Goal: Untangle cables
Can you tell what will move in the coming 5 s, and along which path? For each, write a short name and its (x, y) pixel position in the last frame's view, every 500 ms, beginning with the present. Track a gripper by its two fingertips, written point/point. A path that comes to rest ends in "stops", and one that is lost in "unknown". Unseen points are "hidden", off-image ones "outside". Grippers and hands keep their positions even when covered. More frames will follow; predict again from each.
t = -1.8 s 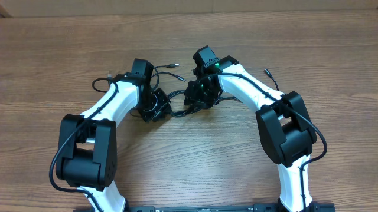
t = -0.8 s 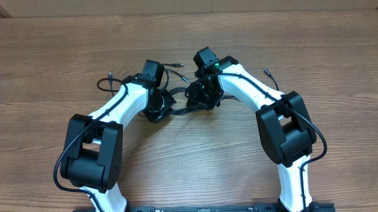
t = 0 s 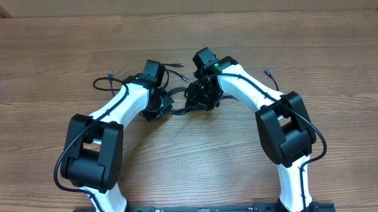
robot's left gripper: (162, 114)/(166, 110) (165, 110)/(166, 109) (166, 110)/(166, 109) (166, 109)/(167, 109) (168, 102)/(168, 102) (153, 103)/(153, 103) (153, 109)/(155, 105) (159, 115)/(167, 108) (164, 110)/(169, 106) stops
robot's right gripper: (188, 107)/(197, 109) (188, 108)/(197, 109) (185, 115)/(193, 118) (186, 117)/(186, 117) (192, 117)/(192, 117) (196, 116)/(197, 116) (198, 113)/(202, 114) (191, 114)/(196, 116) stops

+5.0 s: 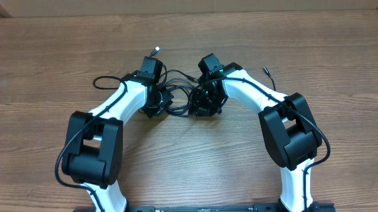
tangled black cable bundle: (182, 95) (182, 95) (181, 94) (181, 94) (181, 95) (181, 95) (183, 97) (185, 104) (185, 108) stops
robot's left gripper: (163, 110)/(167, 106) (164, 110)/(164, 109) (165, 109)/(166, 108) (165, 109)/(165, 109) (166, 109)/(166, 109) (166, 109)/(166, 109) (163, 109)/(164, 109) (139, 106)/(139, 106) (124, 113)/(127, 108) (147, 103)/(156, 96) (154, 123)/(167, 116)
robot's right gripper: (191, 114)/(196, 115) (189, 114)/(197, 115) (184, 114)/(193, 117) (182, 116)/(188, 118) (181, 111)/(187, 114) (187, 113)/(187, 113) (200, 116)/(200, 116) (213, 117)/(213, 117) (216, 115)/(216, 115) stops

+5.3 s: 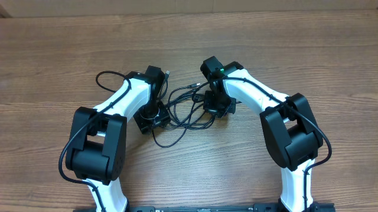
tangled black cable bundle: (184, 111) (182, 112) (183, 111) (175, 106) (185, 97) (187, 92) stops
robot's left gripper: (150, 134)/(163, 127) (140, 136)/(153, 130) (110, 125)/(123, 118) (70, 124)/(80, 114) (68, 121)/(82, 110) (114, 102)/(138, 95) (138, 98)/(157, 94) (158, 123)/(179, 123) (133, 125)/(155, 121) (125, 119)/(140, 113) (146, 104)/(171, 98)
robot's right gripper: (215, 114)/(217, 114) (215, 114)/(217, 114) (232, 114)/(237, 114) (242, 98)/(253, 97) (244, 83)/(269, 89) (224, 101)/(248, 110) (227, 99)/(251, 108) (238, 92)/(259, 102) (246, 100)/(271, 109) (246, 102)/(259, 105) (245, 81)/(245, 81)

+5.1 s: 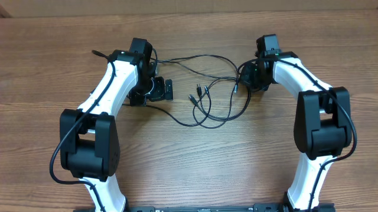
tangled black cable bundle: (184, 92) (175, 96) (167, 102) (167, 102) (157, 102) (152, 102) stops
robot's left gripper: (146, 104)/(171, 98) (144, 104)/(170, 98) (139, 105)/(166, 101) (148, 105)/(164, 102) (148, 105)/(164, 102) (148, 105)/(164, 102) (157, 105)/(160, 104) (172, 109)/(179, 107) (192, 113)/(205, 112) (202, 114)/(202, 114) (195, 104)/(206, 104)
robot's right gripper: (243, 83)/(243, 83) (199, 117)/(199, 117) (193, 123)/(193, 123) (222, 104)/(222, 104) (203, 119)/(204, 119) (192, 136)/(192, 136) (231, 102)/(234, 103) (250, 88)/(273, 101) (250, 87)/(274, 101) (250, 87)/(274, 101) (250, 83)/(273, 97)

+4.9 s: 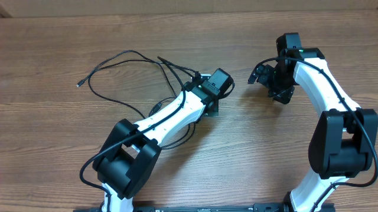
robot's left gripper: (194, 106)/(204, 106) (194, 93)/(206, 94) (198, 95)/(205, 96) (194, 97)/(205, 99) (197, 96)/(204, 98) (198, 97)/(203, 98) (195, 96)/(205, 98) (193, 95)/(207, 98) (195, 94)/(198, 94) (195, 94)/(200, 94) (194, 94)/(202, 94)

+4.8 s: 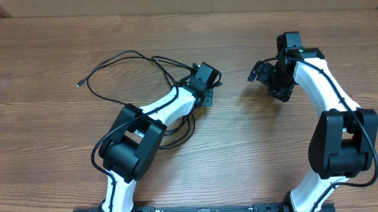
robot's left gripper: (194, 94)/(202, 94) (194, 94)/(202, 94) (194, 94)/(202, 94) (194, 94)/(203, 94) (196, 97)/(196, 97) (193, 77)/(193, 77) (160, 60)/(160, 61) (127, 89)/(127, 89) (132, 109)/(133, 109) (161, 138)/(161, 138) (166, 137)/(174, 138)

